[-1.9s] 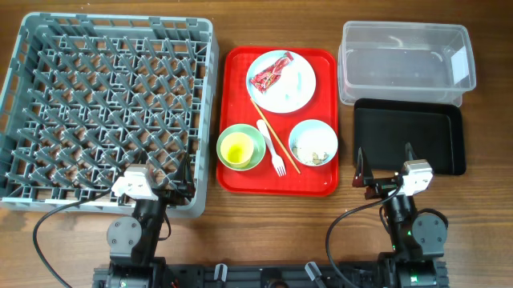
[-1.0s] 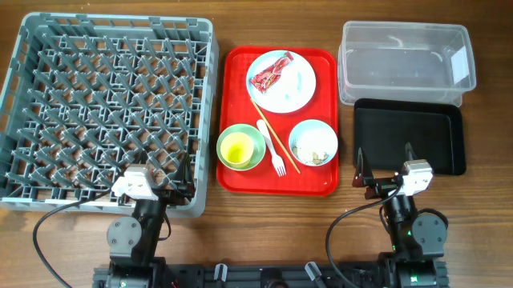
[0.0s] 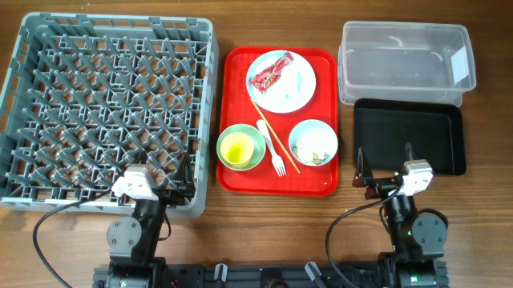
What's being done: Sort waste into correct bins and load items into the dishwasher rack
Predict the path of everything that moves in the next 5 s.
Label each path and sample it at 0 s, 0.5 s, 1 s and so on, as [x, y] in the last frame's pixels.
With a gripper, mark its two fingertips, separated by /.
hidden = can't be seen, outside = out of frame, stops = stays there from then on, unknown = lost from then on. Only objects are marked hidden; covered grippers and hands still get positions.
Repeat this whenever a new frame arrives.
red wrapper: [271, 72] [271, 72] [271, 72] [271, 72] [271, 72] [271, 72] [271, 72] [271, 72] hidden hidden [370, 67]
crumpled white napkin: [288, 82] [288, 82] [288, 82] [288, 82] hidden [378, 82] stops
robot's left gripper: [146, 153]/[186, 154] [134, 155]/[176, 151] [132, 145]/[175, 138] [133, 145]/[176, 138] [133, 145]/[176, 138] [133, 145]/[176, 138] stops
robot's right gripper: [361, 148]/[405, 144] [368, 138]/[409, 138] [343, 79]/[382, 76] [277, 59]/[314, 53] [284, 89]/[289, 89] [361, 34]/[398, 48] [256, 51]/[292, 61] [255, 57]/[289, 66] [276, 83]/[290, 86] [295, 73]/[295, 73] [378, 59]/[397, 69]

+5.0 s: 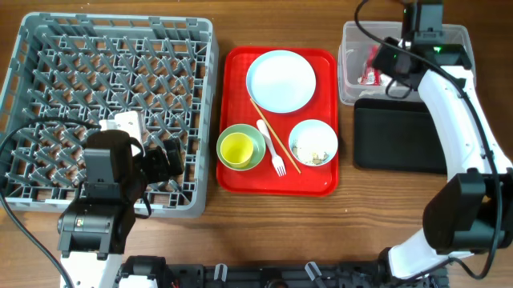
red tray: [278, 121] [278, 121] [278, 121] [278, 122] [278, 127] [279, 134] stops
light blue plate: [281, 82] [281, 82] [281, 82] [280, 82] [278, 86] [276, 93] stops
light blue bowl: [313, 142] [313, 142] [313, 142] [313, 143] [314, 147] [315, 152] [315, 156] [322, 145] [353, 127] [387, 114] [400, 112]
green bowl: [241, 147] [241, 147] [241, 147] [241, 148] [242, 154] [243, 164] [243, 168] stops
yellow cup: [236, 149] [236, 149] [236, 149] [237, 150] [238, 157] [239, 166] [240, 171] stops
white plastic fork: [271, 148] [271, 148] [271, 148] [271, 149] [271, 154] [272, 161] stops
wooden chopstick: [275, 135] [275, 135] [275, 135] [275, 136] [275, 141] [275, 148] stops
rice and food scraps: [312, 149] hidden hidden hidden hidden hidden [313, 163] [320, 151] [355, 142] [389, 141] [394, 139]
robot's right gripper: [378, 59]/[397, 69] [306, 154]/[307, 154] [268, 195]/[268, 195] [273, 180]/[273, 180] [278, 191]/[278, 191] [279, 206]/[280, 206] [274, 163]/[290, 160] [290, 160]/[291, 160] [360, 102]/[360, 102] [408, 94]/[408, 95] [414, 92]/[413, 92]

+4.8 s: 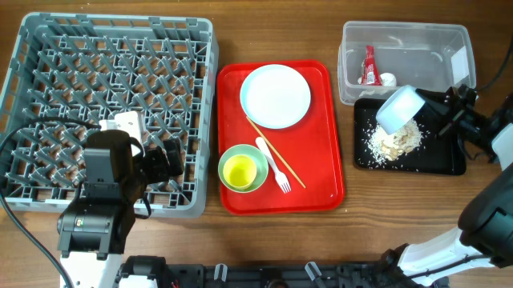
light blue bowl: [399, 110] [402, 116] [362, 98] [283, 95] [271, 97] stops
yellow cup: [240, 171] [240, 171] [240, 171] [240, 171] [240, 171] [249, 137] [256, 106] [259, 93] [259, 96] [259, 98] [240, 95]
robot's left gripper: [134, 149]/[177, 142] [134, 149]/[177, 143] [134, 149]/[177, 142] [134, 149]/[177, 142] [134, 149]/[177, 142] [134, 149]/[177, 142] [210, 88]/[234, 100] [247, 91]/[251, 114] [248, 87]/[250, 111] [250, 90]/[252, 111] [255, 96]/[256, 112]
robot's right gripper: [416, 92]/[416, 92] [391, 91]/[391, 91] [354, 94]/[355, 94] [257, 108]/[258, 108] [259, 139]/[278, 133] [260, 148]/[261, 148] [281, 89]/[281, 89] [271, 95]/[271, 95] [269, 99]/[269, 99] stops

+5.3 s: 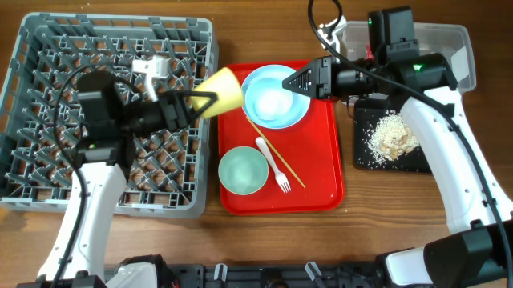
light blue bowl: [271, 98] [271, 98] [271, 98] [271, 98] [271, 98] [271, 98] [271, 98] [271, 98] [271, 98] [255, 89] [214, 67]
green bowl: [243, 170] [243, 170] [243, 170] [243, 170] [219, 140] [189, 101] [168, 83] [161, 93] [153, 104] [149, 110] [149, 110]
yellow cup: [218, 92] [138, 134] hidden hidden hidden hidden [131, 149] stops
robot's left gripper: [212, 96]/[218, 98] [108, 144]/[127, 130] [114, 153]/[136, 138] [171, 112]/[211, 103] [264, 170]/[275, 173] [217, 93]/[217, 93] [175, 75]/[175, 75] [123, 109]/[132, 87] [246, 64]/[283, 75] [280, 109]/[285, 111] [251, 52]/[251, 52]
robot's right gripper: [283, 85]/[290, 87] [311, 98]/[322, 100] [312, 99]/[323, 102] [345, 99]/[383, 111] [351, 101]/[390, 114] [352, 101]/[390, 114] [352, 101]/[390, 114] [351, 102]/[390, 114] [376, 104]/[417, 122] stops

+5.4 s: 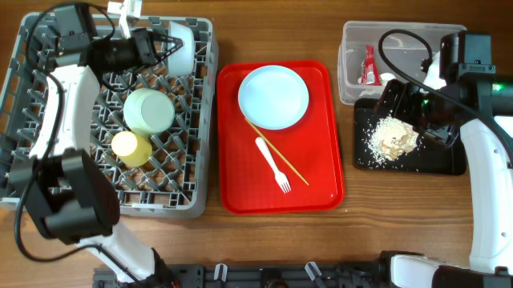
light blue bowl: [181, 50] [154, 70] [143, 78] stops
white plastic fork: [273, 165] [273, 165] [273, 165] [273, 165] [273, 165] [272, 166] [271, 166] [255, 151] [230, 128] [205, 104] [200, 99]
wooden chopstick: [277, 151] [277, 151] [277, 151] [277, 151] [277, 151] [277, 151] [288, 141] [293, 135] [293, 135] [293, 135] [288, 142]
robot's left gripper: [182, 43]/[182, 43] [123, 64]/[124, 46] [167, 83]/[196, 68] [258, 170]/[296, 168] [254, 175]/[284, 176] [266, 184]/[282, 185] [268, 175]/[272, 175] [244, 146]/[245, 146] [179, 97]/[198, 94] [289, 106]/[309, 128] [304, 126]/[317, 150]

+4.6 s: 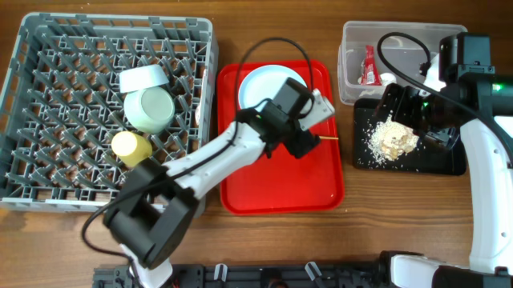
light blue plate: [273, 98] [273, 98] [273, 98] [273, 98] [273, 98] [273, 98] [266, 100] [245, 84] [225, 57] [214, 63] [203, 69]
wooden chopstick: [293, 135] [286, 144] [279, 153] [255, 145] [222, 125] [195, 110] [195, 110] [195, 110] [194, 110] [192, 112] [190, 114]
robot's left gripper: [300, 115]/[316, 140] [305, 131]/[314, 149] [301, 152]/[301, 152] [234, 87]/[234, 87] [190, 72]/[196, 73] [263, 75]/[296, 91] [281, 120]/[291, 127] [292, 108]/[292, 108] [211, 52]/[211, 52] [173, 60]/[197, 51] [147, 127]/[188, 116]
robot's right gripper: [376, 112]/[418, 130] [376, 112]/[418, 130] [376, 112]/[418, 130] [376, 113]/[417, 131] [376, 113]/[418, 131] [376, 114]/[417, 132] [376, 114]/[417, 131] [376, 114]/[418, 131] [376, 114]/[418, 131] [376, 113]/[418, 131] [336, 91]/[376, 94]

